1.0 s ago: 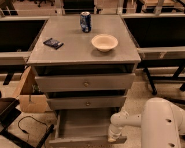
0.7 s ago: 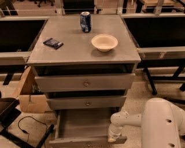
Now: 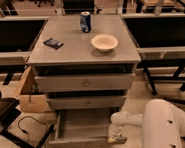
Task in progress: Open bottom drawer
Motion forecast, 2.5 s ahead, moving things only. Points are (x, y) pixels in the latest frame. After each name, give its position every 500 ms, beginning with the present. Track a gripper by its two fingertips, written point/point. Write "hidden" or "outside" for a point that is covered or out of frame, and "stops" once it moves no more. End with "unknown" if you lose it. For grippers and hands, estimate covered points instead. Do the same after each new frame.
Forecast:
robot gripper: (110, 143)/(110, 140) (110, 143)/(110, 140) (110, 144)/(110, 139) (110, 146)/(110, 137) (112, 147)/(110, 133) (112, 147)/(111, 132)

